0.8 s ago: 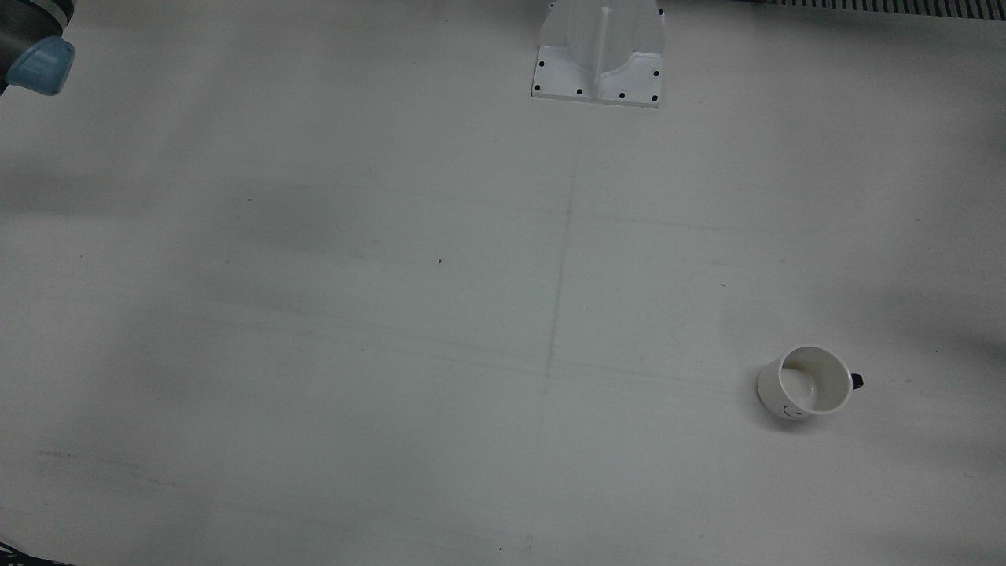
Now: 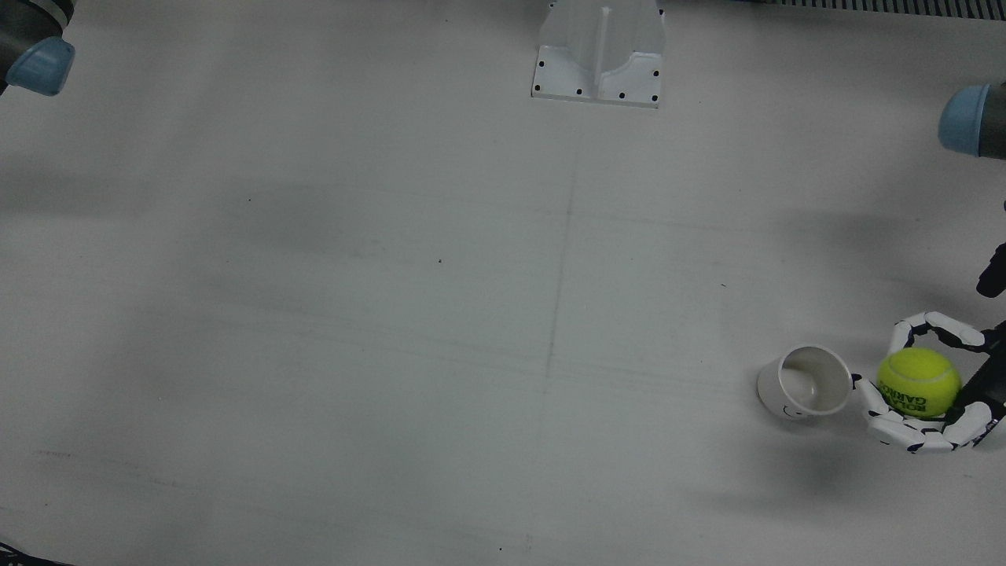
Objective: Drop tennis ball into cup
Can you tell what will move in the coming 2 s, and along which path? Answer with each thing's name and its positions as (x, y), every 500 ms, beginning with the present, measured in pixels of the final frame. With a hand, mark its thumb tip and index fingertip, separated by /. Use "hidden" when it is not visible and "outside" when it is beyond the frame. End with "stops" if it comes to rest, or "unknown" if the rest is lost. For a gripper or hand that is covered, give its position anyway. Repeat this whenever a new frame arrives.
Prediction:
yellow tennis ball: (918, 384) (859, 381) (806, 380) (804, 385) (802, 390)
black and white robot hand: (891, 357)/(855, 377) (885, 352)/(846, 397) (879, 347)/(838, 415) outside outside

